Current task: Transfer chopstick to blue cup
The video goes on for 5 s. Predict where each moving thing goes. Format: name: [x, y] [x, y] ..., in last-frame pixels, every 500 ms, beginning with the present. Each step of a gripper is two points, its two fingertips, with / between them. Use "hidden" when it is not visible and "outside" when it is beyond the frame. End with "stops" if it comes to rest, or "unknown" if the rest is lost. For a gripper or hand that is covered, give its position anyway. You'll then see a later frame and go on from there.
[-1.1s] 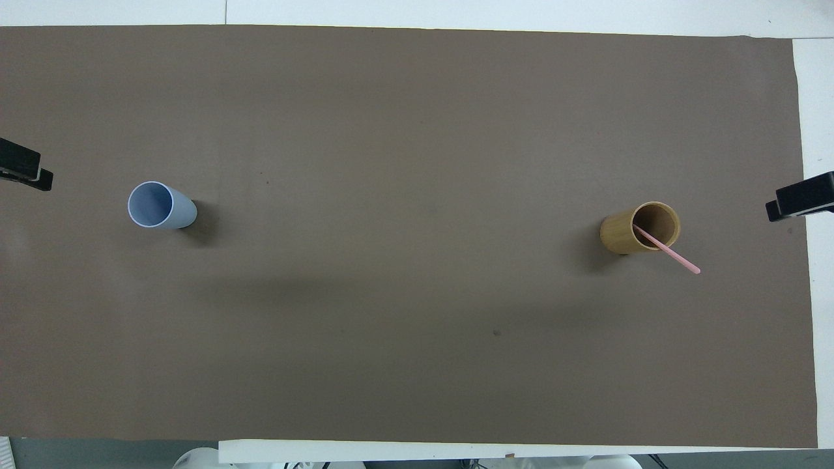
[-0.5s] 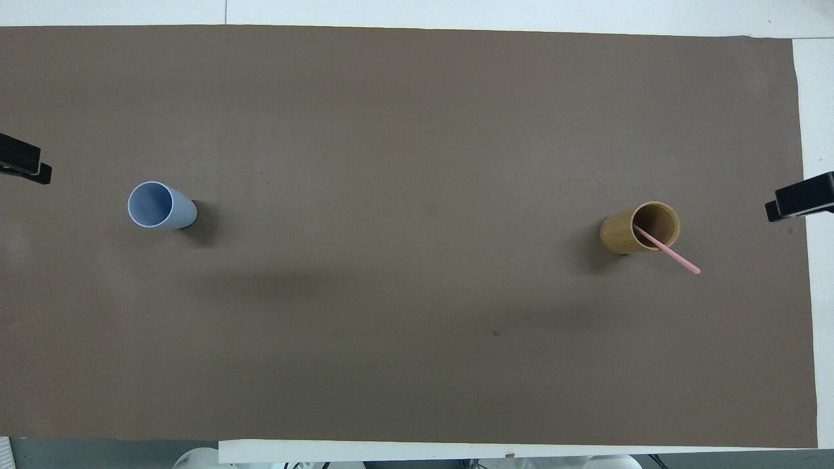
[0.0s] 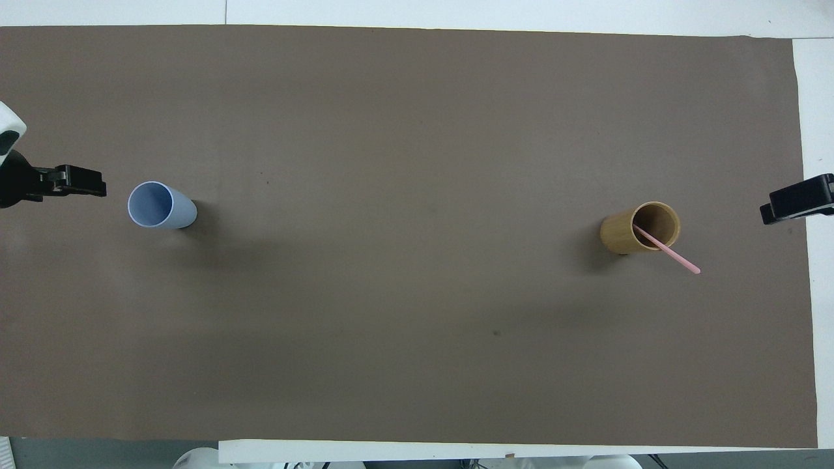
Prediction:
blue cup: [162, 206] [162, 206] [179, 204] [337, 217] [382, 221] stops
pink chopstick: [662, 246] [662, 246] [662, 246] [662, 246] [665, 245] [665, 245] [671, 243] [701, 235] [677, 236] [532, 247] [408, 246]
robot's left gripper: [97, 188]/[37, 194] [140, 200]/[92, 206] [147, 206]/[144, 206] [319, 222]/[316, 223] [367, 221]/[351, 227] [319, 193]/[263, 217] [43, 170]/outside [52, 171]/outside stops
robot's right gripper: outside/[768, 214] [737, 217]/[678, 230] [699, 245]/[654, 260] [692, 254]/[658, 265] [683, 263]/[670, 267] [683, 268]/[675, 271] [688, 265]/[684, 266] [720, 258]/[715, 259] [757, 275]/[751, 278] [526, 279]/[519, 281] [402, 287]/[397, 288]

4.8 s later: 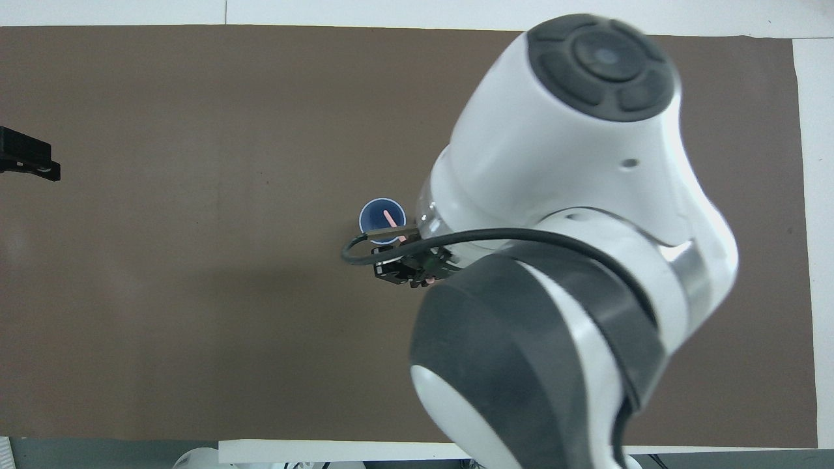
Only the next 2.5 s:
pink chopstick: [408, 246] hidden [391, 247] [387, 246] [371, 244] [370, 244]
robot's right gripper: [423, 280]/[416, 281] [405, 296]/[400, 297] [409, 289]/[404, 289] [417, 270]/[391, 271] [485, 214]/[422, 217] [704, 180]/[632, 177]

